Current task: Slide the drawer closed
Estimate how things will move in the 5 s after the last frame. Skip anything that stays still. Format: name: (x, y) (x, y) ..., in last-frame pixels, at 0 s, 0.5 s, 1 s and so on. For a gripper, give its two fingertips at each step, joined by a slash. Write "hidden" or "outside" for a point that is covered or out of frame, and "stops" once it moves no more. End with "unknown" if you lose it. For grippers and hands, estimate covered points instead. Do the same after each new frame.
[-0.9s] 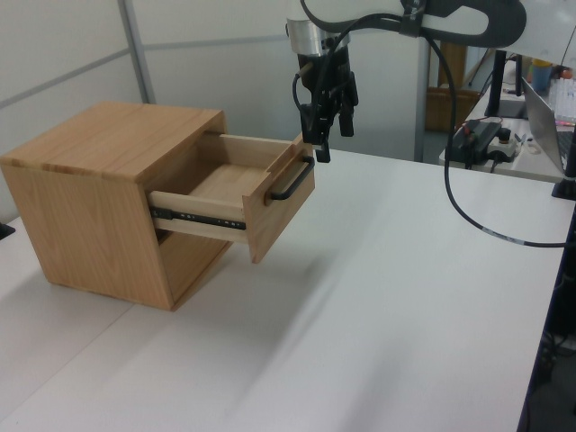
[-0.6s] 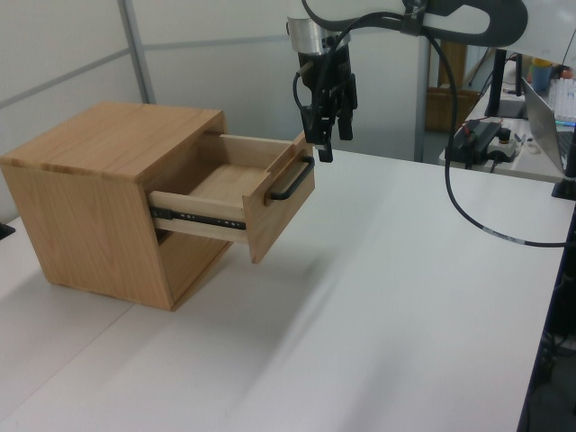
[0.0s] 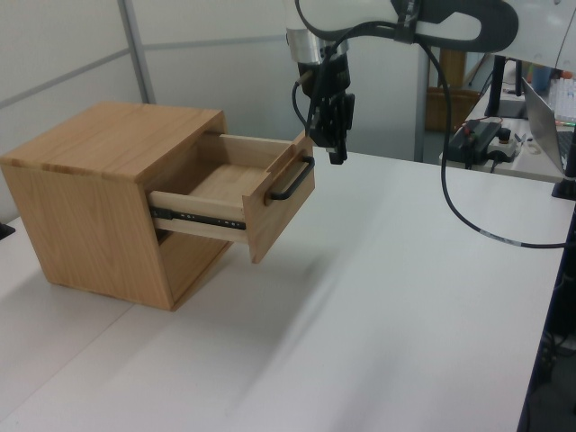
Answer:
wooden drawer with black handle: (241, 189) (241, 189) (240, 189) (217, 186) (196, 182) (184, 179) stops
gripper: (341, 159)/(337, 163) (340, 194)/(340, 194) (300, 200)/(300, 200) (271, 197)/(271, 197) (218, 184)/(217, 184) (189, 188)/(189, 188) (192, 190)/(191, 191) (228, 161)/(228, 161) (310, 146)/(306, 149) (345, 141)/(327, 158) (348, 133)/(323, 157)

